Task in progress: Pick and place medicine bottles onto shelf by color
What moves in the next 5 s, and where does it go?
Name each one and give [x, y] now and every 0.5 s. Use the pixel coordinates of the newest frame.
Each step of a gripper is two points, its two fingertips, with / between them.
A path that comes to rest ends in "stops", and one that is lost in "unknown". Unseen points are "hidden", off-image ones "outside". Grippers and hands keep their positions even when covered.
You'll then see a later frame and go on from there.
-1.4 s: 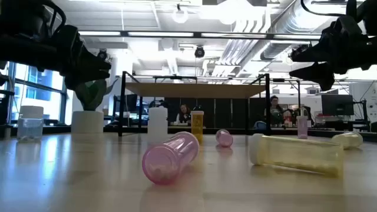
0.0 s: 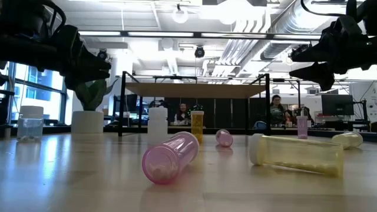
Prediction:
robot's left gripper: [110, 76]/[111, 69] [110, 76]/[111, 69] [110, 76]/[111, 69] [110, 76]/[111, 69] [110, 76]/[111, 68] [110, 76]/[112, 67] [110, 79]/[112, 66] [114, 45]/[110, 26] [127, 13]/outside [145, 32]/[138, 18] [159, 65]/[154, 57]

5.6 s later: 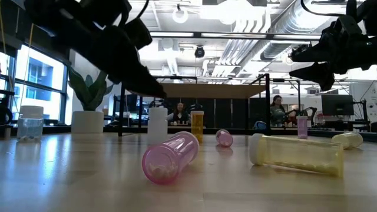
white medicine bottle: [158, 126] [158, 126] [158, 126] [159, 121] [163, 93] [162, 38] [156, 52] [157, 69] [155, 77] [154, 81] [154, 82]
robot's left gripper: [165, 98]/[162, 92] [164, 115]/[161, 112] [164, 119]/[161, 117] [163, 119]/[163, 116] [169, 84]/[171, 77] [161, 35]/[166, 31] [152, 47]/[157, 46] [156, 71]/[162, 71] [153, 75]/[159, 74] [153, 79]/[159, 78] [153, 78]/[161, 78]

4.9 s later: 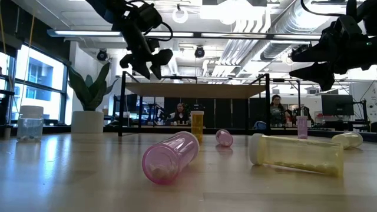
robot's left gripper: [152, 79]/[160, 78] [152, 72]/[161, 72] [162, 40]/[168, 34] outside outside [175, 8]/outside [172, 28]/[173, 9] [157, 24]/[156, 9] [137, 11]/outside [131, 18]/[128, 5] [131, 19]/[128, 5]
robot's right gripper: [291, 62]/[288, 75] [291, 62]/[288, 75] [291, 62]/[288, 75] [291, 62]/[288, 75] [289, 54]/[287, 71] [290, 30]/[285, 48] [282, 9]/[279, 27] [259, 23]/[260, 38] [238, 37]/[241, 51] [209, 63]/[215, 75] [198, 92]/[204, 98]

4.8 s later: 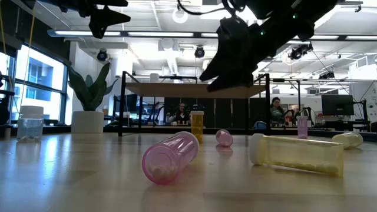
amber pill bottle with white cap: [197, 127] [197, 127] [197, 127] [197, 127] [196, 126] [186, 113] [168, 80] [165, 60] [174, 47] [182, 57] [183, 72]
robot's left gripper: [131, 19]/[128, 5] [130, 19]/[128, 5] [130, 20]/[128, 5] [130, 20]/[128, 6] [130, 20]/[128, 6] [130, 20]/[128, 6] [124, 8]/outside [118, 2]/outside [118, 7]/outside [117, 11]/[119, 1] [115, 14]/[118, 5]
robot's right gripper: [201, 80]/[207, 90] [198, 99]/[205, 103] [192, 111]/[200, 114] [191, 112]/[198, 115] [192, 113]/[196, 114] [180, 97]/[184, 100] [163, 64]/[168, 68] [162, 49]/[167, 52] [173, 38]/[176, 40] [184, 50]/[188, 52] [181, 66]/[184, 67]

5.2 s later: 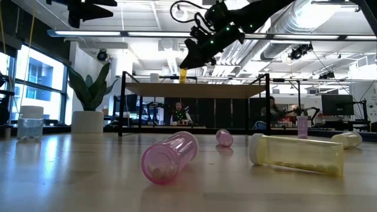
robot's left gripper: [115, 15]/[118, 6] [112, 18]/[117, 10] [111, 19]/[117, 12] [111, 19]/[117, 12] [111, 19]/[117, 12] [111, 20]/[117, 12] [111, 20]/[117, 12] [111, 20]/[117, 13] [113, 25]/[117, 17] [109, 24]/[106, 11] [67, 43]/[58, 30]
robot's right gripper: [181, 67]/[184, 68] [181, 64]/[184, 65] [180, 72]/[182, 73] [179, 73]/[182, 74] [181, 74]/[183, 75] [181, 75]/[184, 76] [180, 73]/[183, 75] [180, 72]/[184, 73] [184, 56]/[188, 58] [185, 33]/[189, 39] [180, 26]/[185, 32]

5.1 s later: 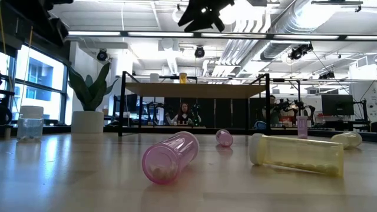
clear pill bottle with white cap: [30, 124] [30, 124] [30, 124] [30, 124] [32, 122] [44, 111] [56, 101] [102, 61] [138, 38] [148, 49] [151, 65]
robot's left gripper: [61, 47]/[51, 34] [47, 74]/[38, 64] [36, 94]/[26, 86] [36, 105]/[26, 100] [35, 115]/[26, 113] [34, 118]/[27, 117] [41, 112]/[36, 110] [104, 55]/[104, 49] [138, 28]/[141, 24] [145, 45]/[150, 43] [146, 64]/[151, 63]
robot's right gripper: [180, 25]/[185, 31] [184, 32]/[189, 36] [190, 41]/[195, 44] [192, 43]/[197, 46] [192, 43]/[197, 46] [192, 43]/[197, 46] [193, 44]/[198, 47] [202, 43]/[206, 46] [211, 50]/[215, 52] [218, 56]/[223, 58] [219, 57]/[223, 58]

